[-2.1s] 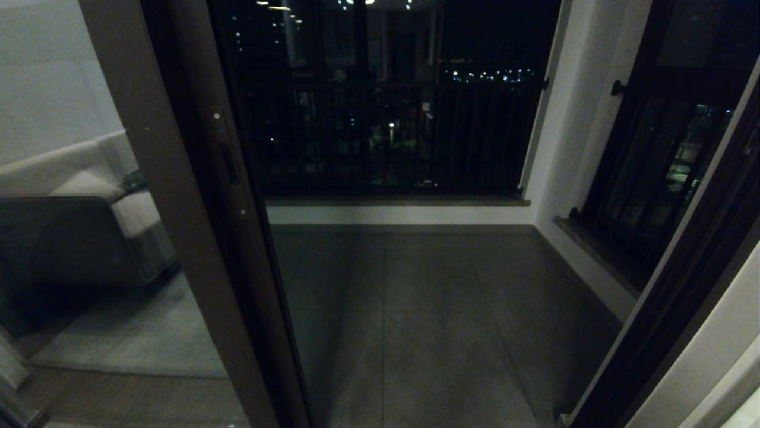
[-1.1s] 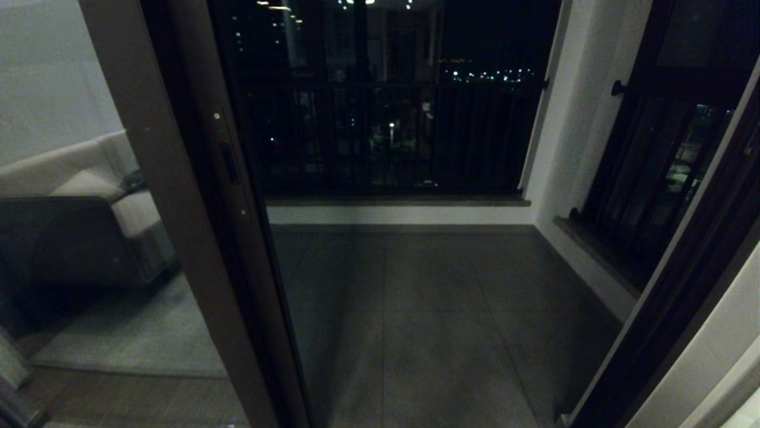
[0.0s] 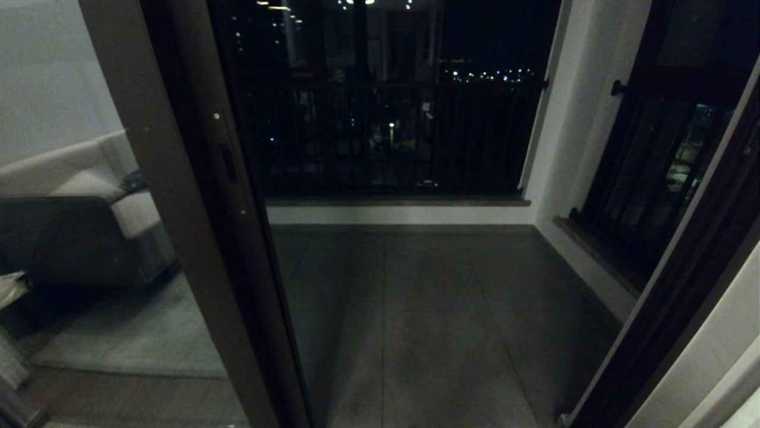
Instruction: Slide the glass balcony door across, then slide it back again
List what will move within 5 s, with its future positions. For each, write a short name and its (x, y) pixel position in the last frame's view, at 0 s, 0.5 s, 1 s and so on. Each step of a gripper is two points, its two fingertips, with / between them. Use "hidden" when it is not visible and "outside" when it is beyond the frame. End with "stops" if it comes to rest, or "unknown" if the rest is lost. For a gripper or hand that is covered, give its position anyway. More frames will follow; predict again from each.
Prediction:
left gripper: (25, 275)/(27, 284) (172, 185)/(172, 194) (244, 169)/(244, 176) (266, 161)/(266, 168) (263, 161)/(263, 168) (270, 163)/(270, 169) (277, 163)/(277, 169) (283, 161)/(283, 167) (290, 159)/(290, 165) (298, 159)/(298, 165) (308, 159)/(308, 165)

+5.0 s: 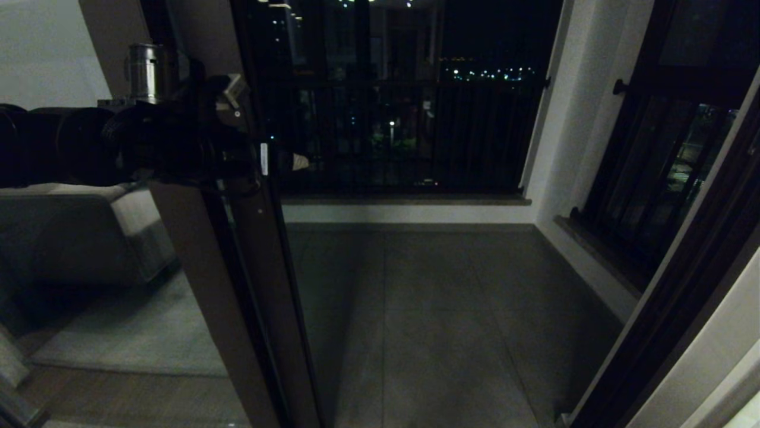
sliding glass door: (159, 212) (170, 212) (184, 212) (187, 212) (190, 212) (192, 212) (192, 212) (192, 212) (193, 212) (195, 212) (201, 212)
left gripper: (308, 159)/(308, 165) (329, 161)/(329, 167) (365, 168)/(365, 174) (354, 165)/(354, 171) (343, 162)/(343, 168) (336, 160)/(336, 167) (340, 164)/(340, 170) (347, 162)/(347, 168) (351, 160)/(351, 166) (356, 160)/(356, 166) (367, 160)/(366, 167)

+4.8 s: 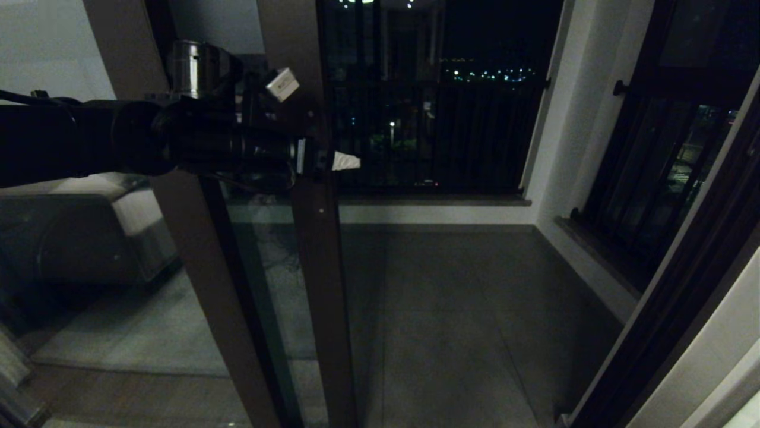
sliding glass door: (197, 212) (206, 212) (216, 212) (225, 212) (234, 212) (240, 212) (250, 212) (264, 212) (275, 212) stops
left gripper: (360, 159)/(360, 166) (377, 161)/(376, 168) (394, 163)/(393, 169) (411, 164)/(410, 170) (427, 167)/(426, 173) (438, 171)/(437, 176) (451, 179)/(451, 185) (473, 192)/(472, 199) (489, 188)/(488, 194) (473, 162)/(472, 170) outside

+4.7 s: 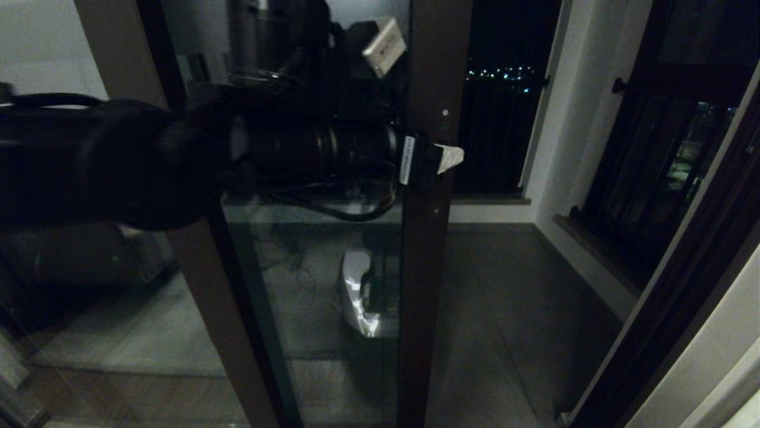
right gripper: outside outside outside outside outside outside outside outside outside (522, 135)/(522, 142) (483, 152)/(484, 160)

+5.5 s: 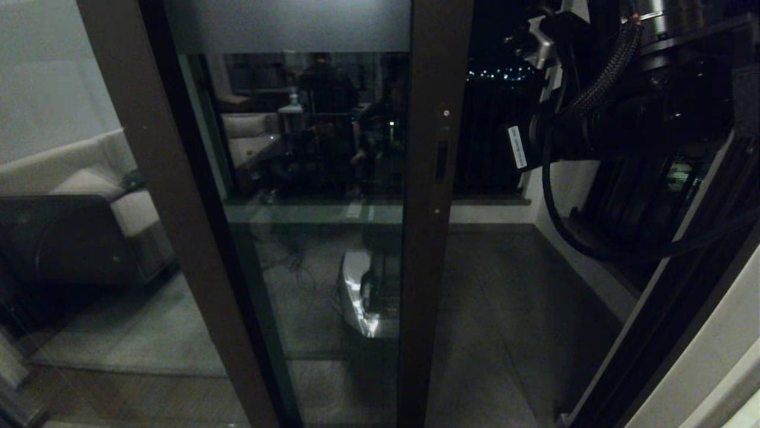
sliding glass door: (278, 212) (278, 212) (278, 212) (278, 212) (279, 212) (280, 212) (281, 212) (284, 212) (289, 212) (292, 212) (297, 212)
right gripper: (481, 151)/(482, 158) (440, 158)/(442, 164) (438, 163)/(439, 169) (440, 164)/(441, 170) (442, 164)/(443, 170) (445, 165)/(446, 171) (447, 165)/(448, 171) (451, 165)/(453, 171) (458, 165)/(459, 171) (463, 165)/(464, 171) (468, 165)/(469, 171)

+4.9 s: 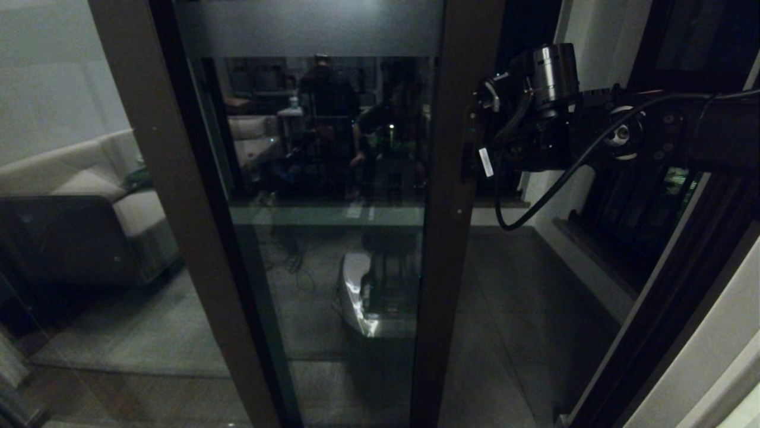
sliding glass door: (296, 212) (304, 212) (319, 212) (330, 212) (341, 212) (344, 211) stops
right gripper: (467, 165)/(468, 171) (479, 165)/(480, 171) (501, 164)/(502, 170) (516, 162)/(517, 168) (530, 160)/(531, 166) (536, 159)/(537, 165) (540, 158)/(542, 164) (545, 157)/(546, 163) (549, 149)/(550, 155) (542, 151)/(543, 157) (533, 158)/(534, 164)

